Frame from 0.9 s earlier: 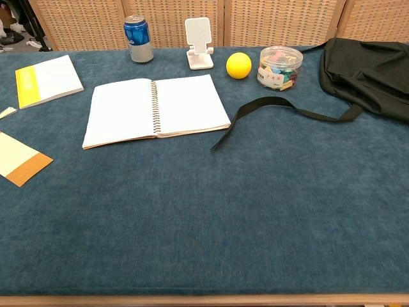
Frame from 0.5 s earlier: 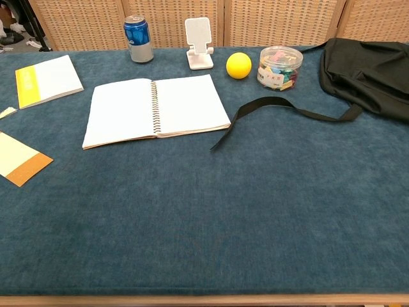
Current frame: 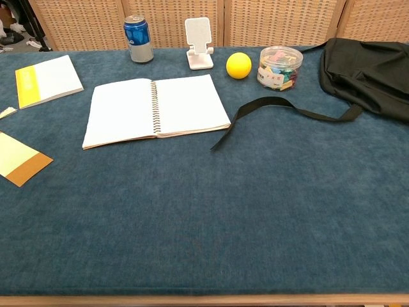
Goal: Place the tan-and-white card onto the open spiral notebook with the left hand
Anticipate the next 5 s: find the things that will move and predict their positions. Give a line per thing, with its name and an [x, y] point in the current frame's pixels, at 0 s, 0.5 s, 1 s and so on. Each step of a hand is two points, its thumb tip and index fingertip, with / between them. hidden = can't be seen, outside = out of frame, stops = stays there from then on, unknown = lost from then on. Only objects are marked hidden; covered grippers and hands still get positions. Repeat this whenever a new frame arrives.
tan-and-white card: [4, 154] [4, 154] [4, 154] [4, 154] [4, 154] [1, 161] [19, 92] [111, 41] [155, 96] [173, 104] [171, 102]
left robot hand: outside [0, 138]/[6, 123] [0, 148]/[16, 132] [0, 153]/[22, 137] [0, 155]/[26, 139] [0, 161]/[14, 147] [0, 102]/[30, 80] [93, 51]/[125, 29] [140, 102]/[168, 86] [157, 107]/[186, 96] [155, 104]/[184, 93]

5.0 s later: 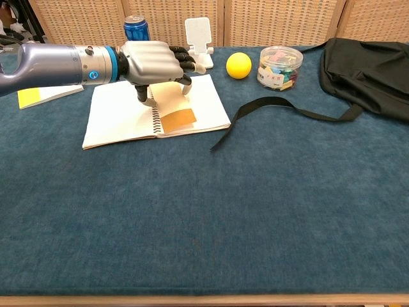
left robot hand: [155, 104]/[184, 93] [153, 102]/[183, 91] [154, 101]/[192, 81] [155, 114]/[197, 86] [149, 130]/[188, 99] [138, 138]/[176, 106] [141, 144]/[180, 115] [143, 150]/[183, 125] [140, 152]/[181, 128] stops

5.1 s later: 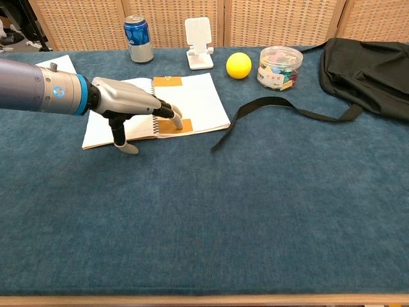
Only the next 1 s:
left robot hand: [138, 152]/[180, 129] [137, 150]/[180, 127] [135, 125]/[174, 100]

